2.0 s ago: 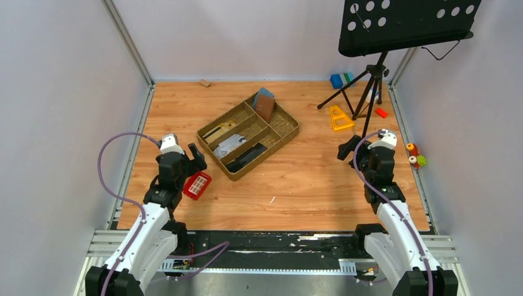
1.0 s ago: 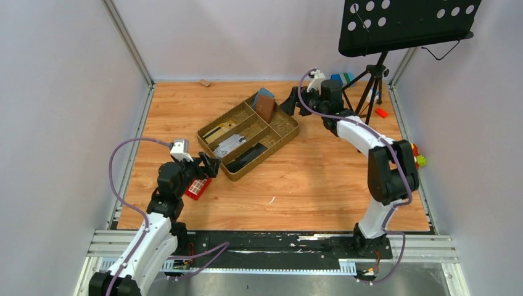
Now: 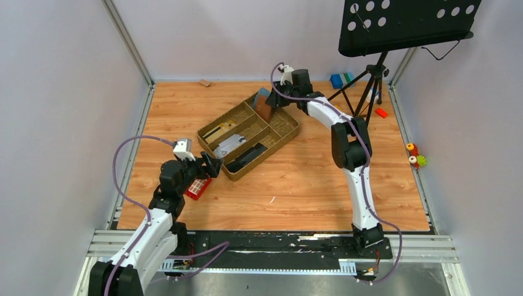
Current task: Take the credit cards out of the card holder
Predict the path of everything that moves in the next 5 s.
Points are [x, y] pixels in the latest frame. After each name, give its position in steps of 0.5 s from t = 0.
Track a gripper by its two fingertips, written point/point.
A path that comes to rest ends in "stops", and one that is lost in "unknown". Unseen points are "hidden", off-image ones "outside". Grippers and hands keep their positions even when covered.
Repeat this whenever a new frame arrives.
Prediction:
brown card holder: [264, 108] [262, 107] [268, 98] [284, 140] [287, 162] [281, 171] [277, 174] [276, 173] [274, 172] stops
robot's left gripper: [204, 160]/[222, 159] [205, 159]/[222, 159] [205, 159]/[223, 159] [201, 159]/[218, 154] [231, 165]/[242, 164] [245, 166]/[255, 172] [256, 167]/[265, 176] [260, 162]/[267, 173] [266, 169]/[268, 179] [267, 175]/[267, 175] [268, 180]/[268, 181]
robot's right gripper: [267, 101]/[271, 100] [265, 102]/[266, 101] [273, 91]/[274, 91] [291, 134]/[292, 134] [296, 157]/[297, 156] [287, 164]/[288, 164] [284, 165]/[284, 164] [283, 165]/[283, 164] [281, 162]/[282, 162] [277, 160]/[279, 157] [294, 154]/[310, 149]

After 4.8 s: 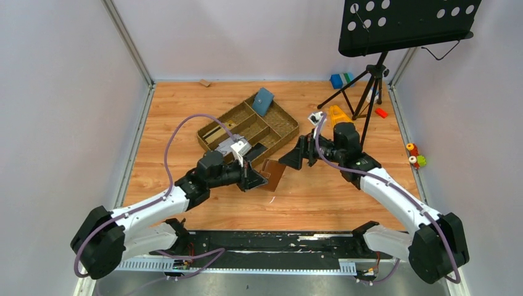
brown card holder: [272, 175] hidden [272, 194] [272, 194] [271, 194] [271, 194] [271, 194] [271, 193] [268, 193] stops
robot's left gripper: [267, 180]/[267, 180] [267, 179]/[267, 179] [264, 185]/[278, 198] [252, 179]/[265, 185] [251, 181]/[263, 186] [248, 184]/[261, 189] [245, 188]/[257, 193] [244, 188]/[257, 194] [246, 188]/[258, 193] [244, 190]/[257, 195] [249, 194]/[262, 198]
robot's right gripper: [280, 159]/[290, 152] [304, 154]/[324, 152] [308, 161]/[328, 161] [301, 173]/[319, 173] [292, 183]/[306, 182] [281, 195]/[290, 193] [279, 189]/[285, 188] [275, 178]/[286, 175] [277, 193]/[286, 192] [271, 182]/[279, 181] [276, 193]/[284, 193]

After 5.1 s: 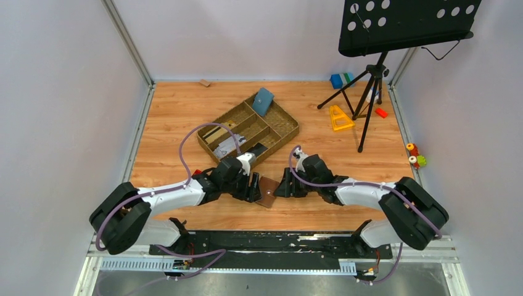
robot's left gripper: [250, 194]/[263, 198] [250, 192]/[263, 194] [257, 192]/[264, 193] [259, 191]/[259, 191] [257, 190]/[257, 190] [257, 190]/[257, 190] [255, 190]/[255, 190] stops
robot's right gripper: [274, 194]/[282, 194] [272, 193]/[277, 193] [274, 192]/[276, 192] [272, 190]/[279, 191] [267, 191]/[279, 189] [265, 193]/[277, 190] [267, 194]/[279, 192] [268, 192]/[281, 190] [258, 188]/[271, 185] [266, 188]/[278, 185] [276, 188]/[288, 185]

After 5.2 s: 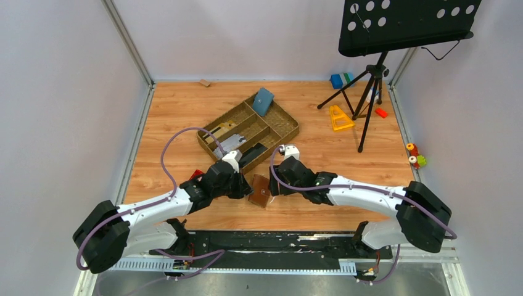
robot's right gripper: [270, 187]/[282, 184] [268, 192]/[279, 188] [270, 191]/[284, 187] [262, 192]/[273, 189] [275, 189]/[284, 186] [287, 188]/[296, 185] [282, 189]/[291, 186] [269, 191]/[287, 184] [264, 191]/[278, 185] [271, 192]/[280, 189] [273, 192]/[278, 191]

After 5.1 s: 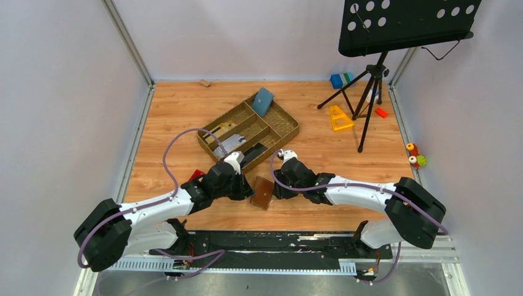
robot's left gripper: [255, 192]/[255, 192] [254, 192]/[254, 192] [247, 193]/[254, 194] [245, 190]/[265, 197] [250, 195]/[269, 201] [252, 196]/[268, 200] [248, 190]/[259, 192] [245, 193]/[250, 193] [243, 194]/[248, 195] [247, 190]/[264, 193] [253, 187]/[267, 190]
robot's right gripper: [274, 193]/[278, 191] [275, 197]/[281, 195] [277, 195]/[277, 195] [274, 192]/[274, 192] [275, 191]/[275, 191] [278, 192]/[278, 192] [282, 193]/[282, 193] [284, 189]/[284, 189] [284, 188]/[284, 188] [277, 189]/[277, 189] [274, 190]/[274, 190]

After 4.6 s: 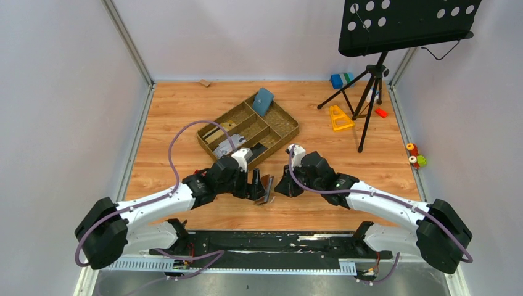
robot's left gripper: [250, 189]/[267, 193] [255, 187]/[262, 189] [252, 184]/[252, 184] [246, 187]/[246, 187] [242, 194]/[242, 194] [242, 197]/[242, 197] [243, 198]/[243, 198] [242, 201]/[242, 201] [242, 198]/[248, 199] [245, 198]/[259, 198] [245, 195]/[260, 195]
robot's right gripper: [275, 189]/[275, 189] [274, 190]/[274, 190] [276, 189]/[276, 189] [280, 187]/[280, 187] [280, 192]/[284, 191] [277, 195]/[291, 193] [277, 190]/[291, 189] [273, 190]/[279, 191] [274, 192]/[274, 192] [274, 193]/[274, 193] [270, 193]/[270, 192]

